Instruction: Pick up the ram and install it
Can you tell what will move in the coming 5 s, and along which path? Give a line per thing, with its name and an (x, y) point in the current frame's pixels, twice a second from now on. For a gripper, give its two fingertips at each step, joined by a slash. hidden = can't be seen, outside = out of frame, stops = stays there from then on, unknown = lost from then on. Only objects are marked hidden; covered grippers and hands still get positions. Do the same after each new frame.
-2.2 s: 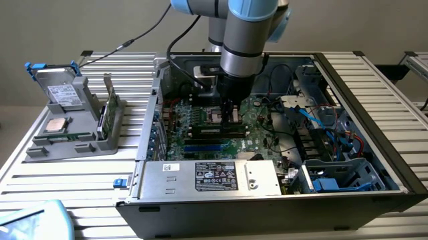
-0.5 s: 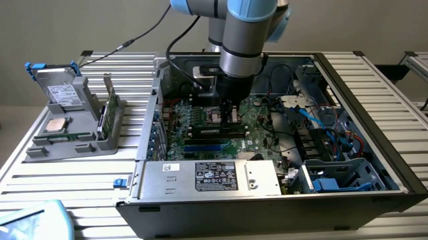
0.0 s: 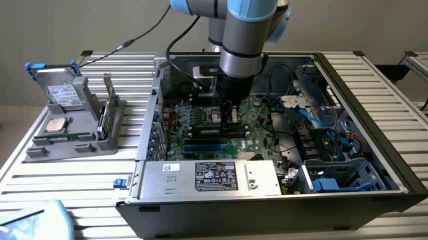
gripper: (223, 131)/(223, 132) (223, 131)/(223, 132) (223, 131)/(223, 132) (223, 131)/(223, 133) (223, 131)/(223, 132) (223, 132)/(223, 133) (223, 132)/(223, 133) (223, 132)/(223, 133) (222, 130)/(223, 134) (222, 126)/(224, 136) (222, 121)/(225, 134)

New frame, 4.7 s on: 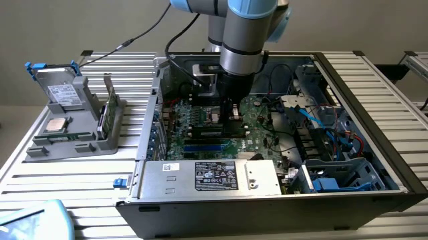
gripper: (222, 124)/(225, 136) (222, 119)/(225, 131) (222, 119)/(225, 130) (223, 122)/(224, 128) (224, 125)/(224, 125) (224, 125)/(224, 125) (224, 125)/(224, 125) (226, 125)/(226, 125) (231, 125)/(231, 125) (235, 125)/(235, 125) (235, 126)/(235, 126)

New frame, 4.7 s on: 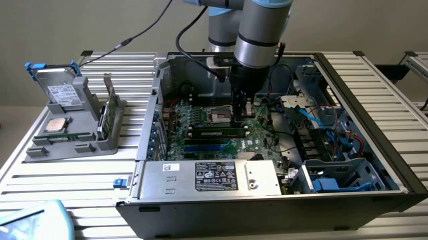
gripper: (235, 126)/(235, 126) (235, 126)/(235, 126) (234, 126)/(234, 127) (234, 127)/(234, 127) (234, 128)/(234, 128) (234, 128)/(234, 128) (234, 129)/(234, 129) (234, 129)/(234, 129) (234, 127)/(234, 128) (231, 126)/(231, 126) (226, 126)/(226, 126)

